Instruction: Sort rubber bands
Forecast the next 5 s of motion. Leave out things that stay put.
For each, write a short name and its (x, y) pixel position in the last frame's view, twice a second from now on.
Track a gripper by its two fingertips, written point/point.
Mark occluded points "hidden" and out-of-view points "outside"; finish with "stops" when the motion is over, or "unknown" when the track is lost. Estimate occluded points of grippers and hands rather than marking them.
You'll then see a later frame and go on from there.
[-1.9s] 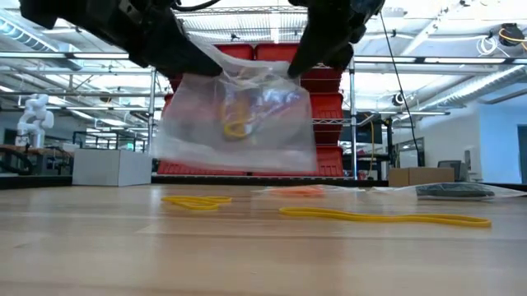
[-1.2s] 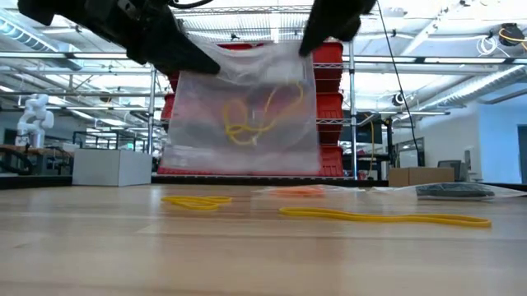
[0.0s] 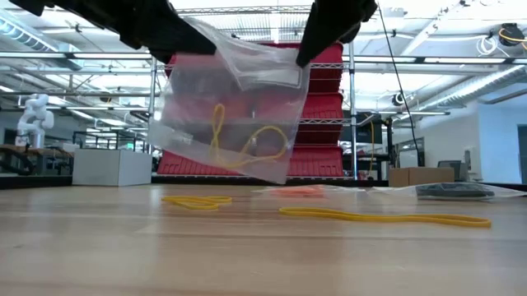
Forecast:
yellow rubber band: (385, 217) (385, 217) (385, 217) (384, 217) (381, 218) (268, 95) (259, 7) (239, 5) (224, 7) (229, 20) (245, 31)
robot's right gripper: (299, 63)/(299, 64) (316, 49)/(315, 58) (379, 103)/(368, 113) (366, 224)/(358, 215) (360, 237)/(359, 237) (272, 84)/(272, 84) outside outside outside (227, 1)/(227, 1) (240, 11)/(240, 11)

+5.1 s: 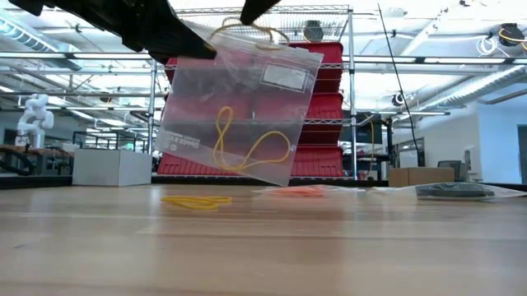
clear zip bag: (237, 105) (237, 105) (236, 105) (232, 102) (222, 96) (207, 98) (193, 105) (194, 106) stops
yellow rubber band: (249, 143) (249, 144) (249, 145) (245, 143) (236, 137) (221, 137) (206, 142) stops
yellow rubber band: (248, 33) (245, 74) (243, 116) (237, 138) (227, 131) (211, 130) (194, 136) (194, 138) (195, 139) stops
yellow rubber band: (197, 201) (197, 201) (197, 201) (197, 201) (197, 201) (197, 201) (196, 201) (195, 201) (196, 162) (199, 97) (202, 33)
robot's left gripper: (212, 54)/(212, 54) (212, 51)/(212, 51) (212, 51)/(212, 51) (212, 51)/(212, 51) (211, 55)/(211, 55) (192, 52)/(192, 52) (182, 64)/(182, 64) stops
robot's right gripper: (245, 18)/(245, 18) (243, 58)/(243, 58) (233, 42)/(238, 47) (283, 11)/(285, 20) (347, 13)/(344, 17) (239, 112)/(239, 112) (185, 178)/(202, 176) (177, 207)/(202, 202) (207, 230)/(208, 230) (186, 132)/(186, 132) (207, 31)/(207, 31)

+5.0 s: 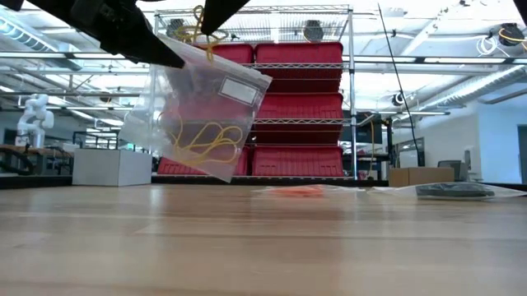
clear zip bag: (196, 109) (192, 109) (188, 109) (189, 109) (193, 109) (193, 108) (192, 107) (184, 85) (208, 74) (203, 74) (213, 76)
yellow rubber band: (209, 144) (207, 144) (201, 146) (202, 147) (206, 149) (202, 149) (203, 148) (214, 116) (239, 109) (235, 111) (245, 112)
yellow rubber band: (198, 141) (195, 140) (190, 141) (190, 142) (187, 144) (183, 144) (184, 143) (189, 119) (218, 115) (213, 117) (221, 117)
yellow rubber band: (202, 33) (206, 49) (205, 64) (207, 69) (207, 68) (206, 65) (206, 63) (200, 48) (202, 44) (200, 44) (207, 57)
robot's left gripper: (181, 64)/(181, 64) (181, 63)/(181, 63) (181, 62)/(181, 62) (180, 62)/(180, 62) (180, 64)/(180, 64) (178, 62)/(178, 62) (178, 59)/(178, 59) (180, 45)/(180, 45) (173, 39)/(173, 39) (178, 34)/(172, 27) (173, 33)/(171, 31)
robot's right gripper: (207, 31)/(207, 31) (212, 48)/(212, 48) (209, 71)/(209, 71) (216, 75)/(220, 73) (223, 40)/(227, 40) (271, 51)/(271, 52) (257, 104)/(259, 101) (243, 64)/(243, 64) (265, 40)/(265, 40) (259, 44)/(259, 44) (270, 48)/(270, 48)

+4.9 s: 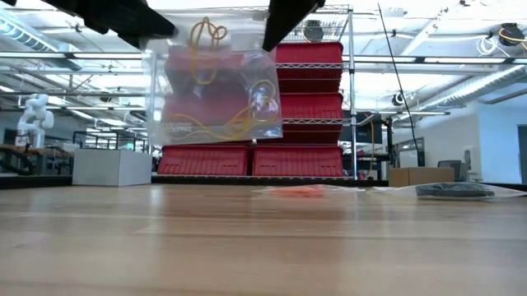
clear zip bag: (212, 77) (213, 71) (219, 74) (197, 111) (171, 150) (152, 169) (138, 175) (132, 208) (132, 208) (136, 206) (158, 195)
yellow rubber band: (245, 113) (246, 107) (249, 99) (221, 147) (198, 177) (191, 192) (195, 199) (210, 201) (210, 201) (209, 200) (204, 196)
yellow rubber band: (221, 119) (221, 110) (226, 107) (203, 151) (165, 182) (159, 195) (175, 196) (195, 199) (195, 199) (194, 199) (190, 197)
yellow rubber band: (206, 48) (209, 95) (221, 108) (194, 148) (167, 181) (165, 195) (179, 197) (198, 200) stops
robot's left gripper: (176, 34)/(171, 30) (176, 30)/(176, 30) (177, 41)/(176, 41) (163, 65)/(163, 65) (126, 127)/(126, 127) (111, 133)/(92, 129) (67, 89)/(58, 88) (76, 111)/(25, 100) (80, 146)/(78, 145) (97, 109)/(96, 108) (111, 80)/(111, 80)
robot's right gripper: (264, 47)/(264, 47) (252, 41)/(252, 41) (255, 41)/(255, 41) (310, 93)/(310, 93) (287, 151)/(287, 151) (242, 109)/(242, 110) (240, 107)/(245, 113) (220, 113)/(223, 115) (203, 147)/(203, 147) (160, 189)/(160, 189) (203, 195)/(203, 195)

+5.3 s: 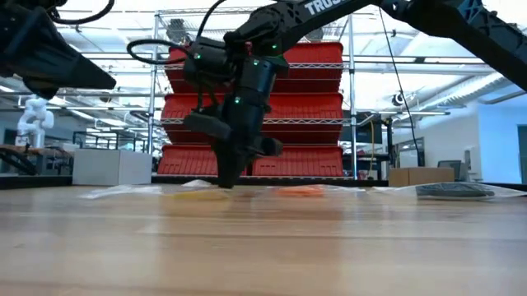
clear zip bag: (169, 192) (159, 195) (128, 200) (102, 205) (111, 207) (110, 209) (126, 190) (172, 143) (177, 121) (175, 115) (171, 107)
yellow rubber band: (200, 195) (175, 199) (136, 207) (107, 213) (110, 215) (102, 217) (119, 207) (181, 183) (191, 166) (169, 159) (156, 152)
yellow rubber band: (186, 196) (150, 200) (96, 204) (59, 207) (64, 210) (57, 214) (76, 203) (139, 174) (148, 156) (134, 141) (130, 135)
yellow rubber band: (191, 196) (160, 202) (111, 209) (74, 214) (75, 216) (63, 219) (81, 210) (151, 186) (165, 170) (142, 154) (134, 145)
robot's left gripper: (114, 79)/(114, 79) (91, 162)/(91, 161) (79, 201)/(79, 201) (79, 202)/(79, 202) (74, 203)/(74, 203) (77, 201)/(76, 201) (99, 120)/(99, 120) (99, 63)/(98, 59) (129, 60)/(128, 44) (134, 49)/(134, 48) (135, 38)/(135, 37)
robot's right gripper: (231, 210)/(231, 210) (229, 217)/(229, 217) (201, 231)/(201, 231) (173, 207)/(177, 207) (107, 141)/(132, 149) (127, 191)/(144, 196) (148, 198)/(149, 197) (178, 102)/(178, 102) (179, 59)/(179, 59) (181, 52)/(181, 52) (155, 2)/(163, 12)

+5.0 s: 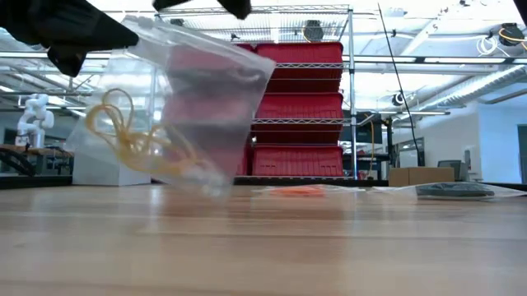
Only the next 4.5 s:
clear zip bag: (171, 107) (172, 107) (173, 108) (165, 110) (155, 112) (156, 111) (156, 109) (171, 113) (186, 130) (179, 146)
yellow rubber band: (156, 152) (157, 154) (157, 155) (150, 153) (139, 150) (140, 149) (140, 148) (165, 161) (192, 176) (189, 182)
yellow rubber band: (130, 135) (133, 135) (134, 136) (126, 135) (116, 133) (116, 133) (115, 131) (130, 147) (158, 169) (161, 175)
yellow rubber band: (134, 145) (135, 145) (136, 146) (129, 144) (121, 141) (122, 141) (122, 141) (141, 158) (170, 179) (173, 185)
robot's left gripper: (135, 38)/(135, 37) (134, 36)/(134, 36) (138, 39)/(138, 39) (139, 39)/(139, 39) (135, 36)/(135, 36) (133, 35)/(133, 35) (133, 34)/(133, 34) (130, 36)/(129, 33) (143, 65)/(142, 55) (148, 67)/(152, 61)
robot's right gripper: (155, 2)/(163, 12) outside/(152, 17) (134, 8)/(147, 29) (146, 31)/(147, 33) (184, 58)/(185, 59) (235, 81)/(235, 81) (256, 89)/(257, 91) (256, 84)/(261, 95) (264, 72)/(268, 80) (265, 87)/(269, 88)

